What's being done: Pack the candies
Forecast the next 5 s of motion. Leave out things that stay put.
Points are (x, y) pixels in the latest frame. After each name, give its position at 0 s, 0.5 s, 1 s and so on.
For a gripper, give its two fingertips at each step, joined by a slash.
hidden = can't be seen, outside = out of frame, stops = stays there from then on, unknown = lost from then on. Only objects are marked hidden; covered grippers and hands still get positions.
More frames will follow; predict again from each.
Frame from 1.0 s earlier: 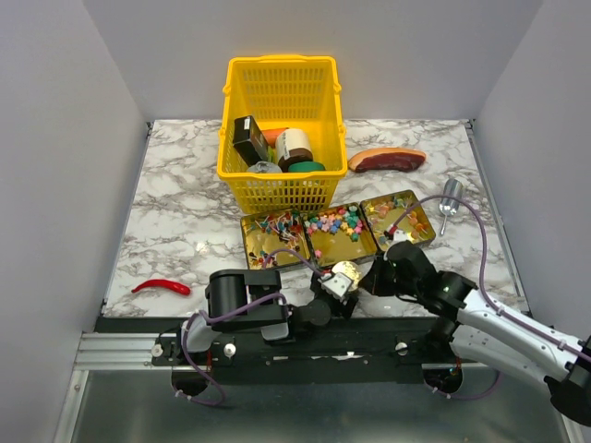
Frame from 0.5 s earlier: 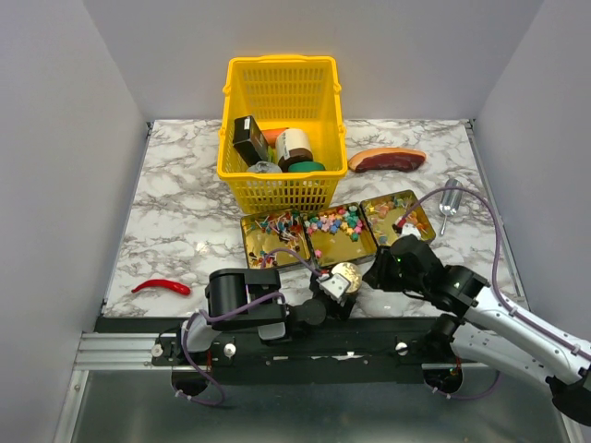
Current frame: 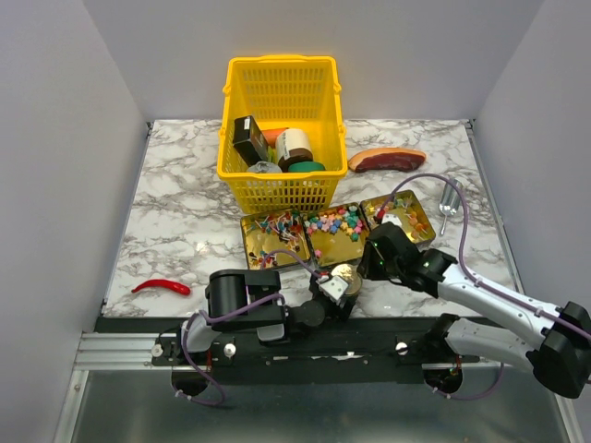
robot's right gripper: (359, 269)/(364, 269) (357, 271)/(358, 271) (367, 287)/(368, 287) (356, 269)/(370, 270) (358, 269)/(360, 270) (364, 279)/(365, 279) (367, 282)/(378, 284) (359, 271)/(371, 272) (362, 266)/(362, 266) (368, 277)/(368, 277) (372, 283)/(379, 285)

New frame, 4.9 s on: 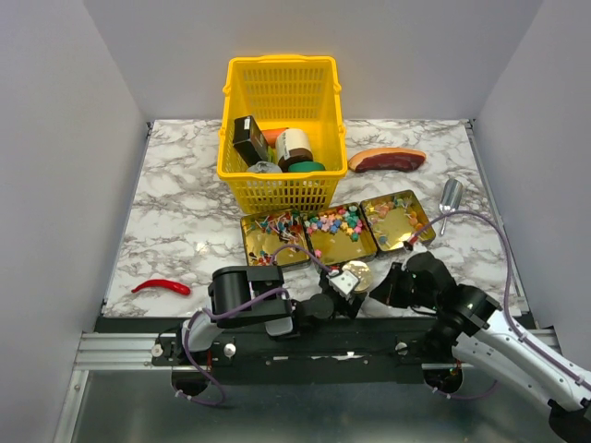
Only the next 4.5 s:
robot's left gripper: (345, 275)/(365, 292) (343, 278)/(362, 296) (343, 279)/(362, 296) (343, 279)/(362, 296) (345, 280)/(364, 298) (347, 278)/(366, 296) (345, 278)/(366, 299) (326, 283)/(349, 303) (272, 264)/(302, 270) (239, 268)/(270, 268)
robot's right gripper: (371, 293)/(373, 293) (367, 272)/(378, 274) (365, 270)/(368, 271) (365, 272)/(365, 272) (370, 278)/(370, 278) (370, 293)/(370, 293) (371, 301)/(375, 302) (374, 286)/(381, 288) (373, 271)/(400, 277) (377, 268)/(404, 275)

